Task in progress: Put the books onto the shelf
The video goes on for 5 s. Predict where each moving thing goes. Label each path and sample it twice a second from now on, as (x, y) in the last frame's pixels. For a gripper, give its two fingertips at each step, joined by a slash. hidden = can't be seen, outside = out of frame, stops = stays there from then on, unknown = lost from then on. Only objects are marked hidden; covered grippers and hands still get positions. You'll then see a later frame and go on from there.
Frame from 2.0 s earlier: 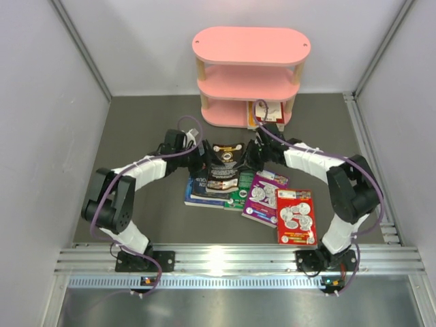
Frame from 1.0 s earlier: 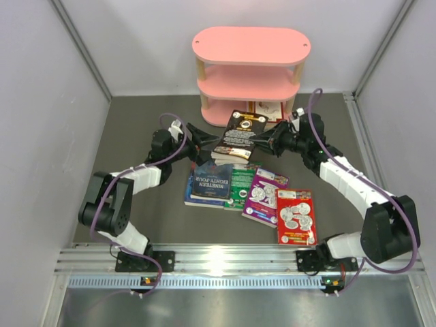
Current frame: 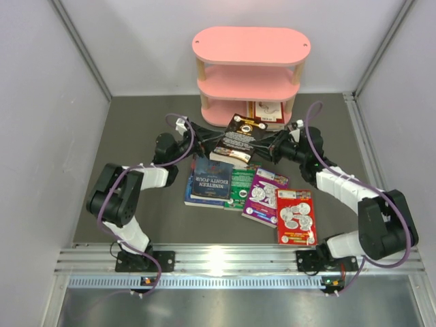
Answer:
black paperback book: (238, 140) (249, 133) (259, 128) (263, 123) (269, 124) (271, 126) (270, 123) (265, 116) (264, 112) stops
left gripper: (225, 134)/(217, 146) (237, 130)/(229, 140) (247, 126)/(240, 134) (253, 121)/(245, 129) (260, 120)/(251, 127) (262, 122)/(253, 130) (260, 123)/(251, 130) (255, 120)/(246, 129) (248, 120)/(238, 131) (242, 123)/(231, 135) (240, 126)/(229, 139)
right gripper: (249, 143)/(255, 151) (260, 136)/(266, 144) (268, 129)/(275, 137) (270, 119)/(279, 130) (270, 120)/(281, 135) (271, 130)/(284, 145) (271, 133)/(282, 142) (268, 126)/(278, 134) (267, 117)/(276, 124) (268, 111)/(277, 119) (271, 117)/(277, 127)

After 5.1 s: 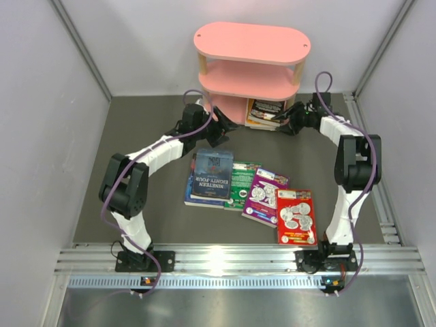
dark blue Nineteen Eighty-Four book: (212, 175) (212, 175) (212, 175) (213, 172) (220, 168) (225, 163) (227, 148) (226, 138) (234, 132) (249, 127) (255, 125)
left gripper: (239, 127)/(228, 139) (230, 129)/(216, 142) (210, 168)/(194, 179) (213, 171)/(195, 181) (217, 170)/(201, 180) (216, 166)/(203, 178) (217, 150)/(204, 166) (214, 142)/(204, 152) (222, 135)/(211, 144) (237, 132)/(227, 139) (244, 130)/(234, 137)
right gripper: (271, 119)/(277, 129) (288, 118)/(291, 129) (229, 158)/(237, 167) (223, 166)/(234, 173) (223, 170)/(237, 176) (228, 164)/(241, 169) (230, 147)/(243, 157) (230, 141)/(243, 151) (239, 135)/(251, 145) (251, 131)/(264, 139) (257, 128)/(270, 136)

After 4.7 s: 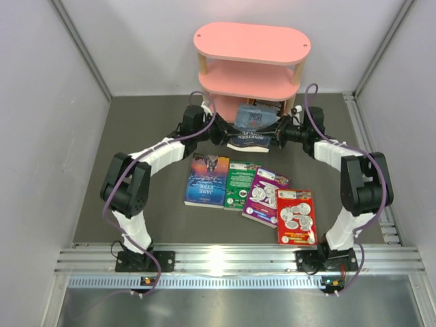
dark blue Nineteen Eighty-Four book: (253, 128) (256, 122) (253, 116) (257, 112) (263, 111) (264, 111) (264, 110) (264, 110) (267, 105) (266, 101) (264, 100)
left gripper: (242, 132)/(232, 140) (245, 127)/(235, 134) (246, 126)/(234, 137) (245, 132)/(231, 143) (247, 124)/(234, 135) (252, 114)/(239, 127) (253, 115)/(241, 126) (250, 116)/(243, 123) (254, 111)/(247, 118) (255, 103)/(248, 111) (259, 98)/(245, 114)
right gripper: (255, 131)/(268, 139) (259, 125)/(271, 134) (256, 117)/(269, 127) (261, 111)/(274, 123) (269, 110)/(280, 122) (270, 110)/(281, 122) (270, 109)/(281, 122) (271, 107)/(281, 119) (271, 113)/(272, 124) (270, 122)/(270, 132) (268, 125)/(269, 135)

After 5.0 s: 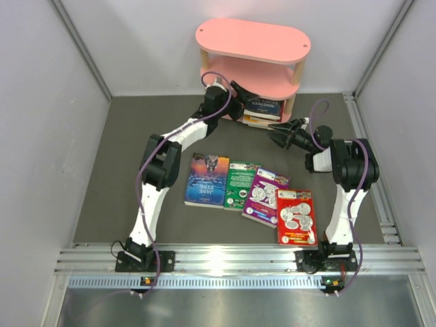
blue Jane Eyre book: (207, 181) (207, 181) (207, 181) (207, 181) (204, 182) (199, 183) (202, 179) (206, 175) (209, 172) (215, 168) (220, 163)
left gripper: (259, 97)/(245, 114) (238, 125)/(223, 140) (218, 153)/(202, 166) (208, 170)/(192, 182) (207, 173)/(191, 183) (194, 174)/(179, 183) (191, 172)/(182, 178) (194, 169)/(186, 173) (204, 166)/(192, 171) (209, 162)/(196, 168) (214, 156)/(197, 167)
right gripper: (268, 125)/(268, 135) (251, 145)/(256, 152) (235, 164)/(243, 169) (222, 177)/(233, 181) (212, 184)/(224, 186) (205, 190)/(219, 191) (207, 187)/(221, 191) (208, 184)/(223, 191) (214, 180)/(228, 187) (224, 169)/(238, 177) (228, 157)/(242, 169)

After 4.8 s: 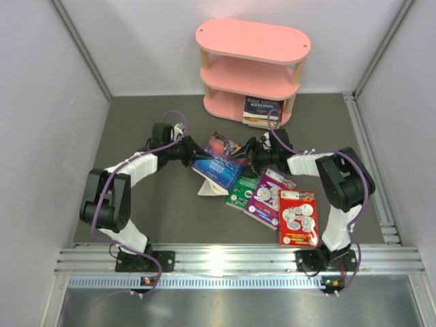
blue Jane Eyre book: (221, 163) (219, 164) (221, 164) (222, 163) (222, 153) (223, 144) (223, 144) (224, 144) (219, 142) (208, 133) (205, 118)
left gripper: (214, 157)/(198, 163) (213, 152)/(196, 173) (208, 153)/(193, 171) (202, 154)/(191, 169) (203, 156)/(194, 172) (205, 158)/(198, 173) (206, 157)/(199, 169) (207, 156)/(201, 165) (205, 146)/(199, 153) (194, 131)/(189, 138) (189, 117)/(186, 126)
right gripper: (228, 157)/(242, 171) (230, 156)/(241, 164) (231, 155)/(242, 163) (232, 154)/(243, 161) (233, 143)/(243, 153) (233, 136)/(242, 148) (233, 137)/(241, 153) (234, 139)/(239, 157) (235, 143)/(237, 161) (241, 145)/(238, 160) (244, 143)/(240, 158)

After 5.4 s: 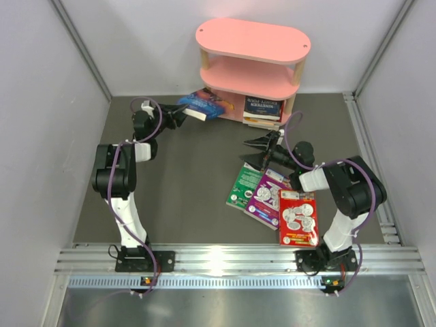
blue Jane Eyre book: (206, 104) (212, 105) (220, 112) (221, 109) (226, 101) (229, 102) (225, 106) stops
green book: (249, 187) (249, 187) (249, 187) (249, 187) (249, 187) (249, 187) (249, 187) (249, 188) (249, 188) (245, 186) (240, 183)
purple book: (270, 199) (270, 199) (270, 199) (270, 199) (270, 199) (270, 199) (270, 199) (270, 199) (269, 198) (258, 180) (244, 156)
left gripper: (189, 106)/(186, 114) (194, 107)/(192, 115) (202, 116)/(200, 125) (205, 115)/(202, 124) (212, 108)/(210, 117) (215, 106)/(214, 118) (196, 106)/(193, 129) (212, 120)/(200, 137) (250, 177)/(233, 184) (251, 178)/(236, 181) (238, 158)/(228, 160)
right gripper: (244, 142)/(240, 157) (244, 143)/(240, 157) (244, 144)/(241, 158) (245, 145)/(242, 159) (247, 145)/(244, 160) (257, 147)/(254, 162) (261, 148)/(258, 162) (271, 148)/(279, 161) (284, 184)/(298, 194) (285, 185)/(300, 196) (281, 174)/(296, 186)

